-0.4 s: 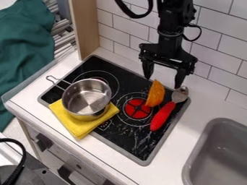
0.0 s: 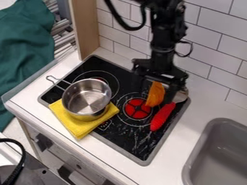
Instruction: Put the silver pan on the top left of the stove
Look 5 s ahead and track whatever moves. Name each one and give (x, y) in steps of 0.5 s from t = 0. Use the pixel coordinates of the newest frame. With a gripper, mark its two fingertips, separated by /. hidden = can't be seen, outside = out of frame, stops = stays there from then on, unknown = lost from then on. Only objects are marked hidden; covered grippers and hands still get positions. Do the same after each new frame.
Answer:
silver pan: (86, 98) (86, 98) (86, 98) (87, 98) (88, 98) (97, 87) (111, 74) (125, 72) (123, 74) (119, 74) (118, 75)
black robot gripper: (138, 93)/(167, 103) (121, 98)/(150, 106) (105, 103)/(132, 109) (101, 106)/(122, 109) (106, 106)/(117, 109) (115, 93)/(121, 97) (129, 79)/(134, 83) (142, 76)/(147, 79) (140, 80)/(145, 84) (136, 84)/(141, 87) (128, 84)/(143, 90)

